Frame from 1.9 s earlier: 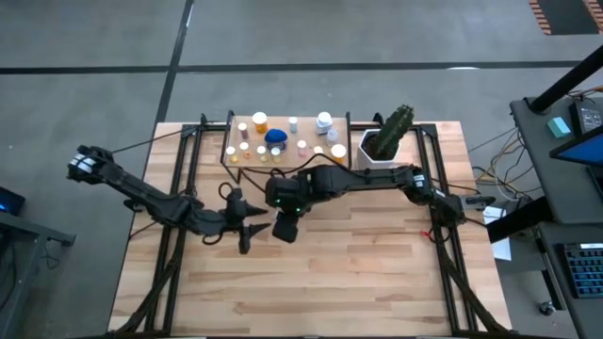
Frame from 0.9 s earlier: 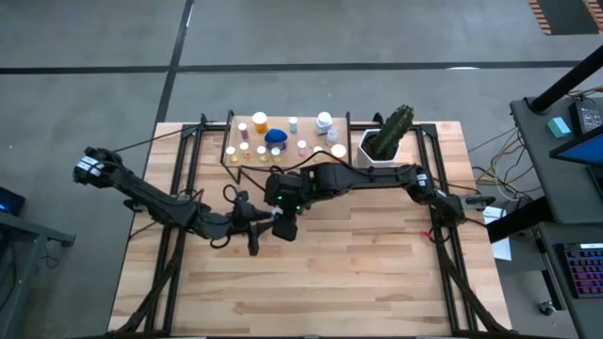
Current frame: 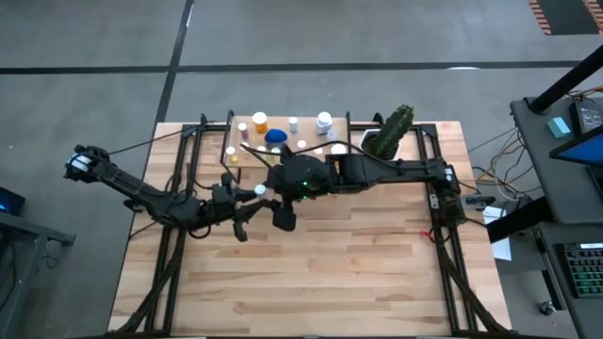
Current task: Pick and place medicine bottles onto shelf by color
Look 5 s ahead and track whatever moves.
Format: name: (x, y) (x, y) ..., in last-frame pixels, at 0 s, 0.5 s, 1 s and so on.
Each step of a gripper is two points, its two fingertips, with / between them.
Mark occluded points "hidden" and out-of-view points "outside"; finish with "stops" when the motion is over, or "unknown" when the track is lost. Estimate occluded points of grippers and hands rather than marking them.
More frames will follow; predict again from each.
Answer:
small gray medicine bottle with white cap: (261, 193) (262, 193) (263, 193) hidden hidden hidden hidden hidden (296, 155) stops
robot's left gripper: (266, 194)/(267, 200) (266, 194)/(268, 201) (266, 194)/(268, 201) (265, 192)/(269, 203) (258, 185)/(262, 195) (254, 180)/(258, 190) (254, 180)/(258, 190) (254, 180)/(258, 190) (244, 188)/(244, 198) (214, 186)/(214, 186) (214, 170)/(214, 170)
robot's right gripper: (260, 202)/(262, 186) (258, 194)/(260, 184) (259, 193)/(261, 186) (282, 166)/(286, 160) (286, 158)/(291, 154) (290, 151)/(296, 148) (292, 151)/(299, 147) (288, 150)/(298, 144) (287, 180)/(292, 167) (355, 171)/(366, 161) (368, 192)/(374, 180)

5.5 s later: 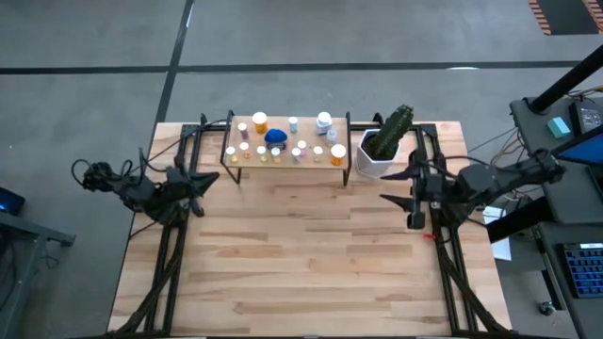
robot's left gripper: (222, 177)/(222, 177) (229, 183)/(229, 183) (233, 190)/(233, 190) (234, 193)/(234, 193) (234, 193)/(234, 193) (232, 185)/(232, 185) stops
robot's right gripper: (377, 195)/(378, 180) (384, 183)/(383, 177) (387, 146)/(392, 143) (378, 182)/(382, 172) (384, 175)/(387, 167) stops

